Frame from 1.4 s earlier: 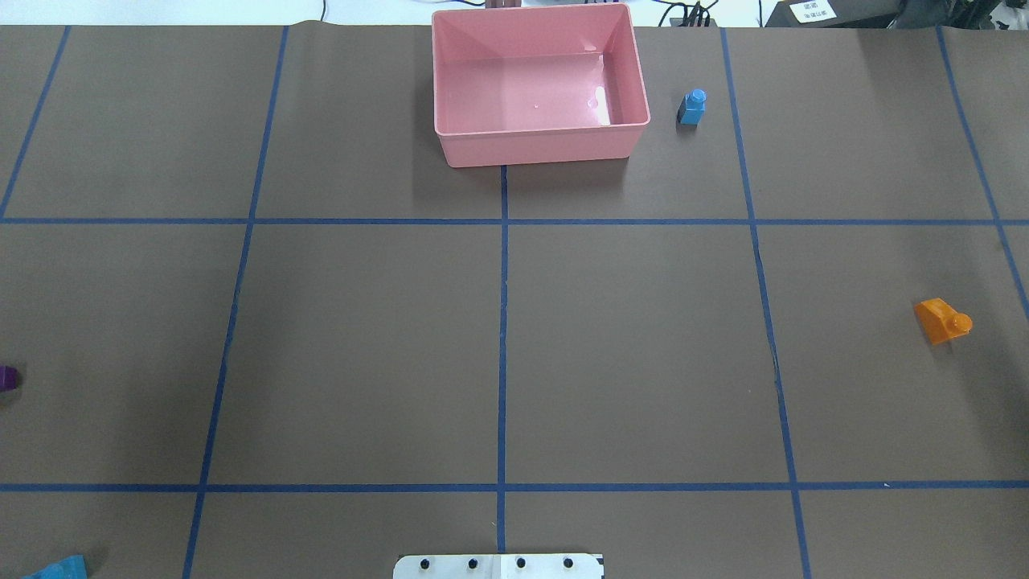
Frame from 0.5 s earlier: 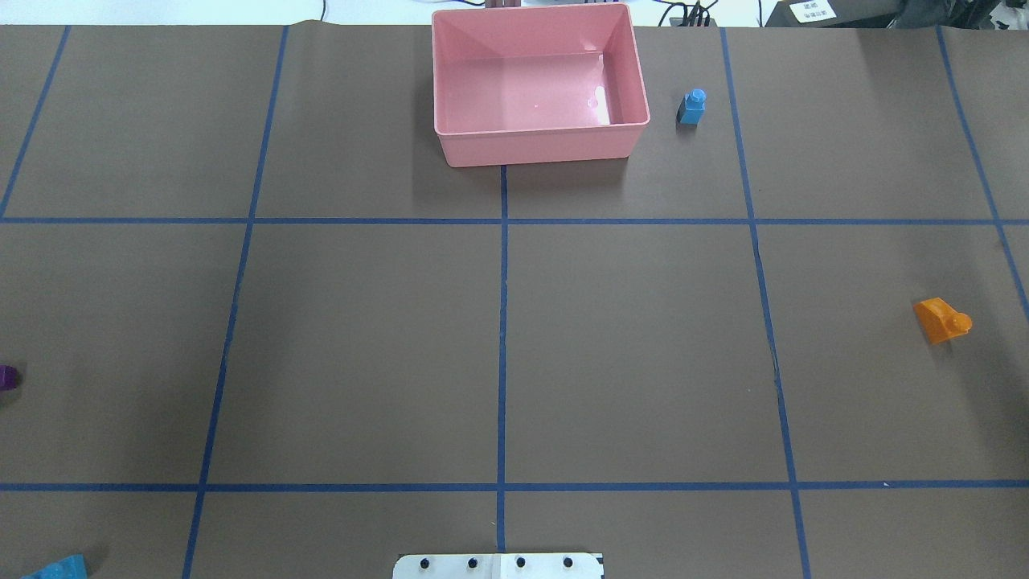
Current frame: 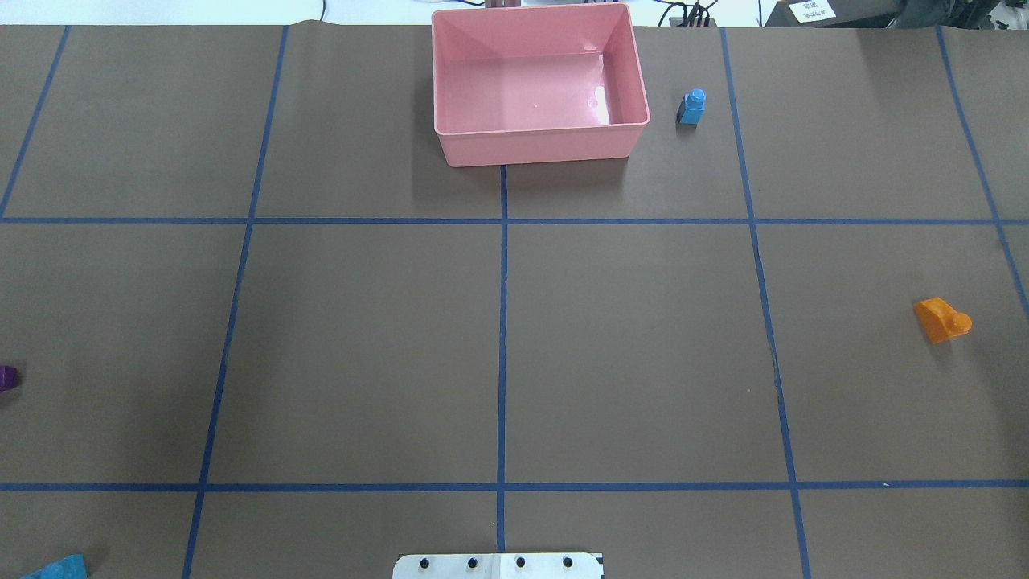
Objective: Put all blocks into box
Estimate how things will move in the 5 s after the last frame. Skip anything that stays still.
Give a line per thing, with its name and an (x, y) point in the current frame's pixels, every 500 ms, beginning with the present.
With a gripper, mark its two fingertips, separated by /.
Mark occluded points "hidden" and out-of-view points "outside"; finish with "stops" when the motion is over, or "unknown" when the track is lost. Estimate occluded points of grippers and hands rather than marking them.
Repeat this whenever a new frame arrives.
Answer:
green block: hidden hidden hidden hidden hidden hidden hidden (757, 93) (650, 83) (590, 84) (573, 104)
robot's left gripper: outside outside outside outside (19, 237)/(71, 256) (140, 370)/(183, 410) (91, 454)/(120, 511) (35, 495)/(54, 559) (41, 523)/outside (35, 528)/outside (26, 541)/outside
robot's right gripper: outside outside outside outside outside outside (979, 187)/(1000, 187) (745, 101)/(766, 104) (622, 80)/(643, 86) (569, 81)/(589, 88) (554, 81)/(590, 92)

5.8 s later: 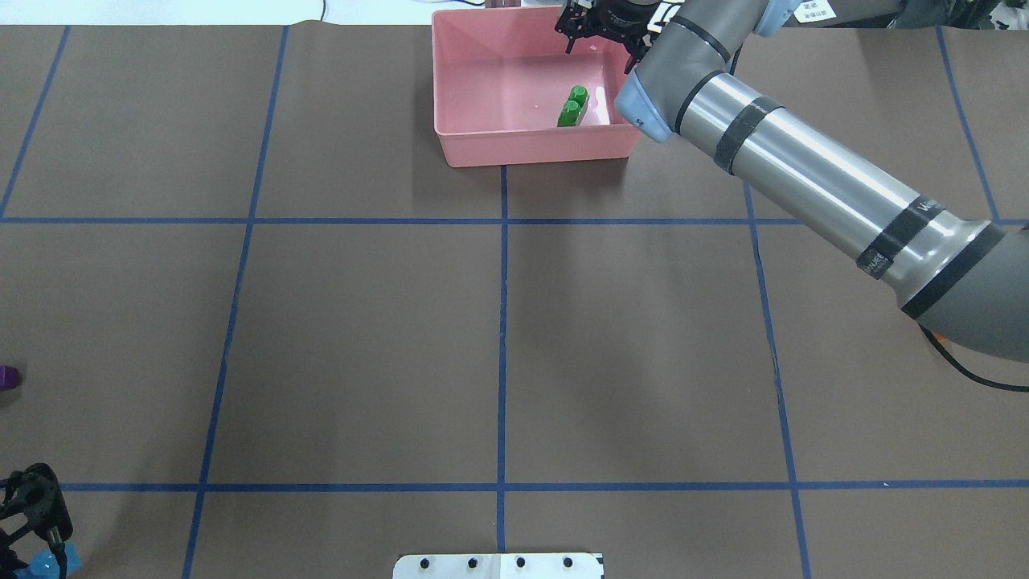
long blue block: (50, 566) (143, 424) (236, 282) (309, 188) (377, 104) (445, 56) (489, 55) (534, 97) stops
orange block: (942, 320) (942, 320) (942, 320) (942, 320) (942, 320) (940, 318) (896, 270) (785, 150) (646, 64) (579, 81) (471, 122)
robot's left gripper: (29, 575)/outside (139, 442)/(151, 461) (243, 267)/(261, 283) (315, 149)/(337, 158) (370, 90)/(394, 95) (437, 32)/(460, 33) (469, 24)/(491, 24) (445, 25)/(504, 29) (294, 75)/(350, 105) (103, 188)/(139, 236) outside
robot's right gripper: (573, 53)/(627, 71) (689, 100)/(741, 113) (810, 167)/(861, 170) (880, 256)/(928, 249) (910, 323)/(957, 313) (921, 335)/(954, 328) (896, 295)/(915, 292) (771, 159)/(793, 160) (626, 64)/(647, 69) (566, 68)/(587, 73) (543, 72)/(587, 82)

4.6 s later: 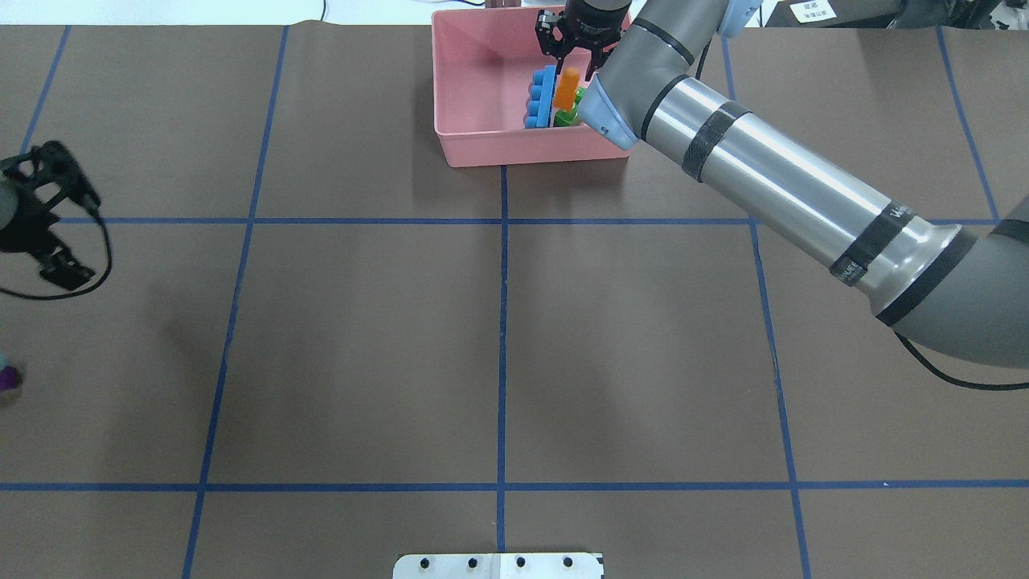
orange block: (566, 88) (465, 124) stops
purple block: (6, 378) (6, 378) (2, 381) (2, 384) (2, 384) (2, 387) (6, 392) (56, 321) (176, 155) (292, 45) (384, 26)
robot's left gripper: (62, 219)/(96, 269) outside outside outside outside outside outside (38, 339)/(47, 357) (177, 151)/(195, 163) (295, 30)/(320, 35) (383, 11)/(408, 14)
robot's right gripper: (561, 71)/(584, 77) (539, 70)/(590, 82) (541, 65)/(597, 78) (542, 62)/(598, 75) (543, 62)/(598, 75) (546, 61)/(602, 74) (555, 46)/(611, 60) (590, 18)/(647, 33) (679, 41)/(734, 50) (697, 77)/(750, 83) (672, 93)/(724, 99)

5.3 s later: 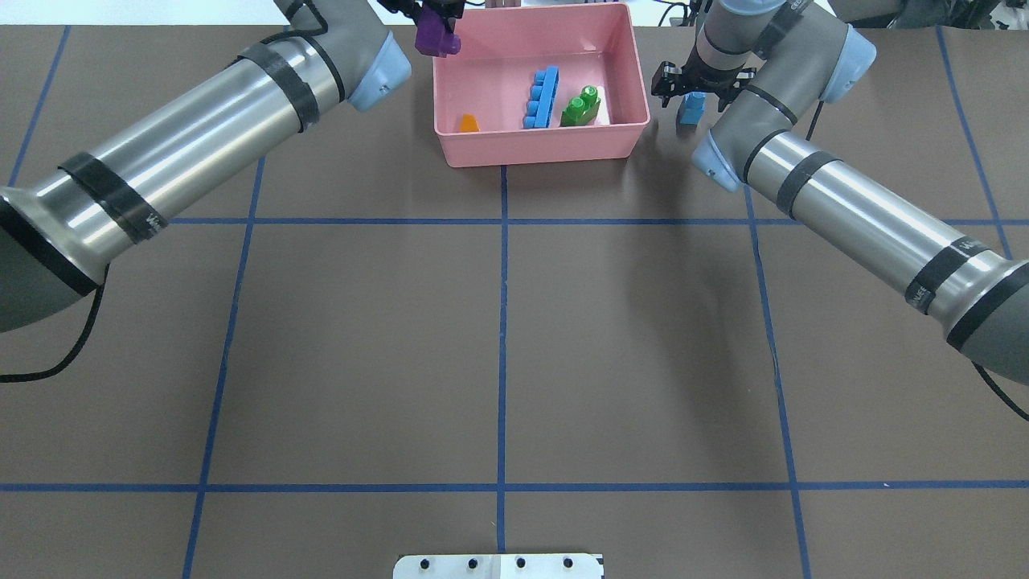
purple block: (436, 31) (482, 67) (503, 85) stops
small blue block: (691, 108) (693, 100) (696, 65) (658, 73) (620, 82) (597, 87) stops
robot's left gripper: (427, 27)/(452, 29) (458, 40)/(497, 44) (407, 29)/(463, 30) (285, 44)/(337, 51) (128, 46)/(177, 64) outside/(30, 101) outside outside outside outside outside
robot's right gripper: (665, 104)/(716, 108) (669, 114)/(705, 117) (683, 60)/(703, 63) (615, 20)/(635, 25) (557, 37)/(593, 48) (650, 11)/(710, 28) (875, 92)/(942, 95) outside outside outside outside

